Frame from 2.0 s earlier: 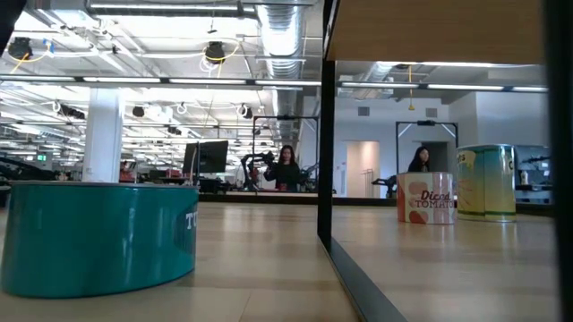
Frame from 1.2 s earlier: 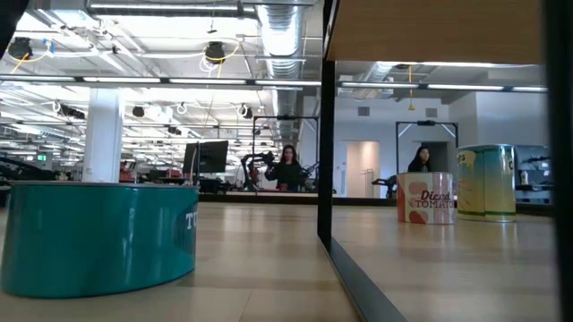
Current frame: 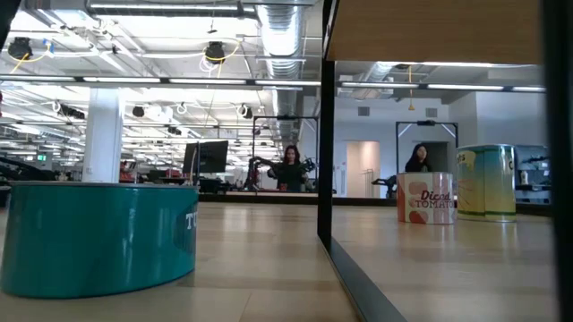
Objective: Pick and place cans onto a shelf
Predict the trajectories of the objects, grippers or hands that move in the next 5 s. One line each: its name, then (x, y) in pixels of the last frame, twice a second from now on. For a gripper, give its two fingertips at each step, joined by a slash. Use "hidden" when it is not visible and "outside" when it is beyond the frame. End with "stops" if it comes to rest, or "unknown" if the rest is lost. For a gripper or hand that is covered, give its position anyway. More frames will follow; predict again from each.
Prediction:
robot's left gripper: outside outside outside outside outside outside outside outside outside (244, 34)/(244, 34) (241, 62)/(241, 62)
robot's right gripper: outside outside outside outside outside outside outside outside outside outside (458, 94)/(458, 94)

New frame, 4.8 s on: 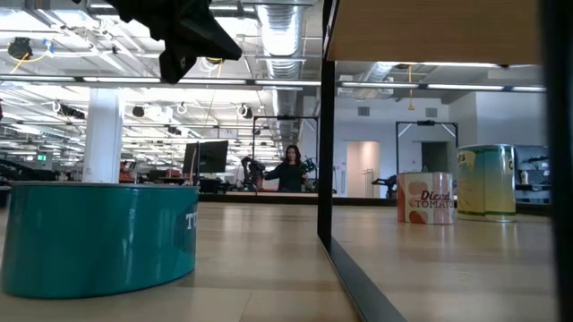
small yellow can: hidden hidden hidden hidden hidden hidden hidden hidden (401, 183) (400, 145) (400, 76)
robot's left gripper: (240, 56)/(240, 56) (242, 66)/(242, 66) (240, 69)/(240, 69) (235, 81)/(235, 81) (231, 89)/(231, 89) stops
robot's right gripper: (454, 59)/(454, 60) (442, 140)/(443, 140) (425, 173)/(439, 174) (430, 167)/(432, 167) (433, 181)/(433, 181) (430, 197)/(430, 197) (396, 192)/(396, 192) (391, 180)/(397, 181) (397, 209)/(403, 208) (390, 156)/(390, 156) outside

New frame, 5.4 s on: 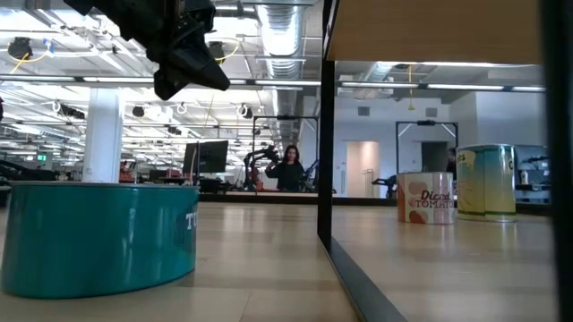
tall yellow-green carrots can: (486, 182) (486, 182) (486, 182) (486, 182) (486, 182) (486, 182) (486, 182) (486, 182) (485, 182) (478, 182) (475, 182)
robot's left gripper: (227, 87)/(227, 87) (215, 90)/(215, 90) (215, 90)/(215, 90) (215, 90)/(215, 90) (227, 75)/(227, 75) (241, 48)/(241, 48) (242, 50)/(242, 50) (243, 57)/(243, 57) (240, 61)/(240, 61) (239, 63)/(239, 63) (238, 66)/(238, 66)
robot's right gripper: outside outside outside outside outside outside (499, 38)/(499, 39) (501, 122)/(496, 123) (475, 154)/(469, 153) (466, 158)/(462, 157) (449, 110)/(442, 117)

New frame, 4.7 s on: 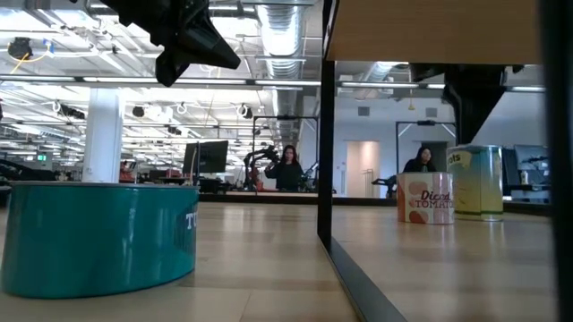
diced tomatoes can: (425, 198) (425, 198) (425, 190) (424, 153) hidden hidden hidden hidden hidden hidden hidden
robot's left gripper: (238, 65)/(238, 65) (236, 69)/(236, 69) (235, 70)/(235, 70) (234, 71)/(234, 71) (234, 71)/(234, 71) (231, 75)/(231, 75) (229, 77)/(229, 77) (229, 77)/(229, 77) (215, 60)/(215, 60) (139, 18)/(139, 18) outside
robot's right gripper: (464, 147)/(460, 147) (450, 111)/(433, 119) (456, 192)/(436, 188) (437, 142)/(435, 142) outside outside outside outside outside outside outside

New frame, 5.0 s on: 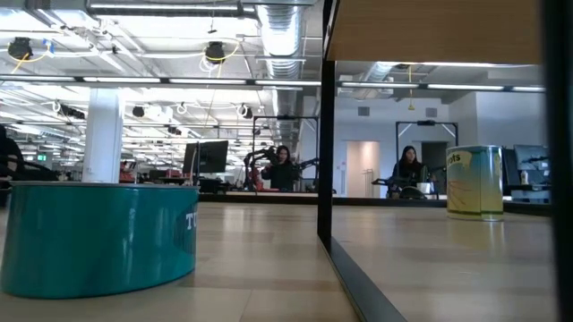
green and red can: hidden hidden hidden hidden (112, 124) (263, 142) (325, 161) (328, 174) (329, 178) (329, 183) (329, 184)
robot's left gripper: outside outside outside outside (167, 90)/(168, 90) (290, 109)/(290, 109) (325, 138)/(326, 138) (324, 141)/(324, 140) (332, 149)/(333, 148) (332, 125)/(336, 122) (321, 40)/(321, 39)

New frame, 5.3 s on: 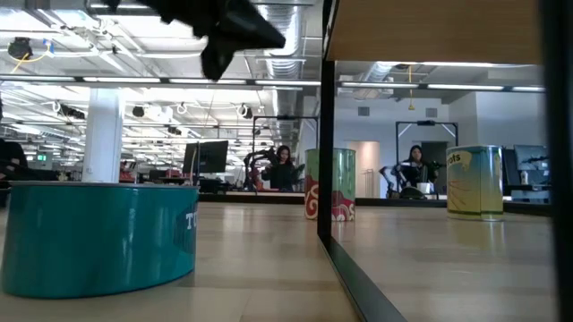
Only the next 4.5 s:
robot's left gripper: (286, 44)/(286, 43) (273, 52)/(273, 52) (271, 62)/(271, 62) (269, 68)/(269, 68) (269, 69)/(269, 69) stops
robot's right gripper: (381, 5)/(380, 6) (359, 104)/(356, 107) (347, 167)/(338, 165) (371, 149)/(370, 149) outside outside outside outside outside outside

